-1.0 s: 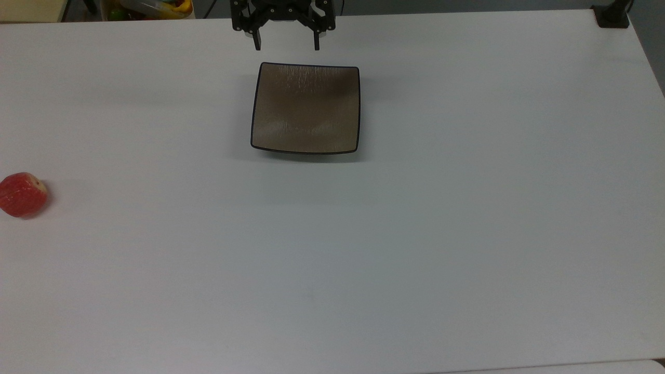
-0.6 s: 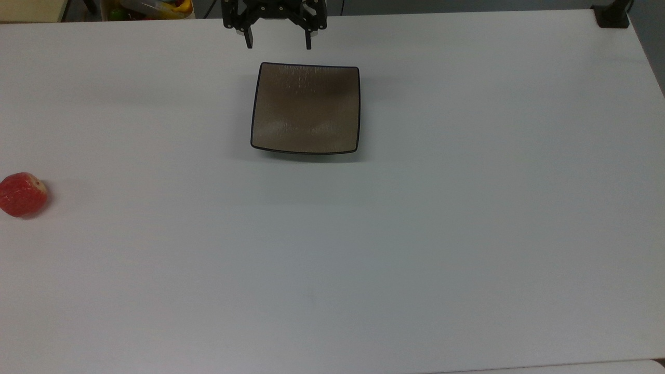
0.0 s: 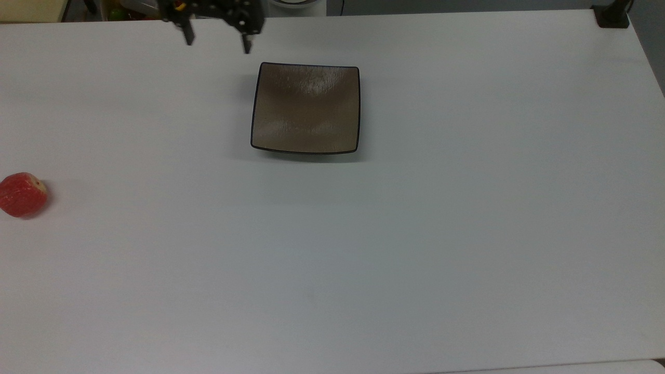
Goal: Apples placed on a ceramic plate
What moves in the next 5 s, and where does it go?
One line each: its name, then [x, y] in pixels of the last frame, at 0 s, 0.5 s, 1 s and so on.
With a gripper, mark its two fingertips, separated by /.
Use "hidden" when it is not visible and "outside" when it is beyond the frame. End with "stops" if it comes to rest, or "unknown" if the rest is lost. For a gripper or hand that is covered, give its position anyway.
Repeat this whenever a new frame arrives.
gripper: [194, 44]/[246, 50] [93, 53]/[131, 73] [39, 84]/[51, 114] [3, 119]/[5, 151] outside outside [2, 169]/[9, 201] [16, 181]/[25, 213] [13, 182]/[23, 214] [17, 188]/[25, 214] [13, 188]/[21, 212]

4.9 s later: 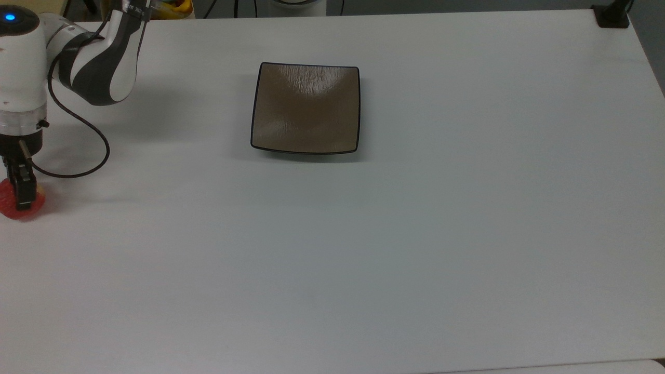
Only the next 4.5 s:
red apple: [20, 197] [26, 194] [95, 185] [194, 165] [278, 139] [317, 110] [313, 110] [312, 107] [306, 111] [306, 113]
gripper: [15, 189]/[23, 213] [10, 183]/[19, 206] [84, 177]/[103, 197] [177, 158]/[205, 176] [269, 133]/[303, 146] [296, 116]/[340, 130] [296, 116]/[341, 129] [288, 87]/[334, 102] [280, 50]/[329, 55] [255, 52]/[305, 54]

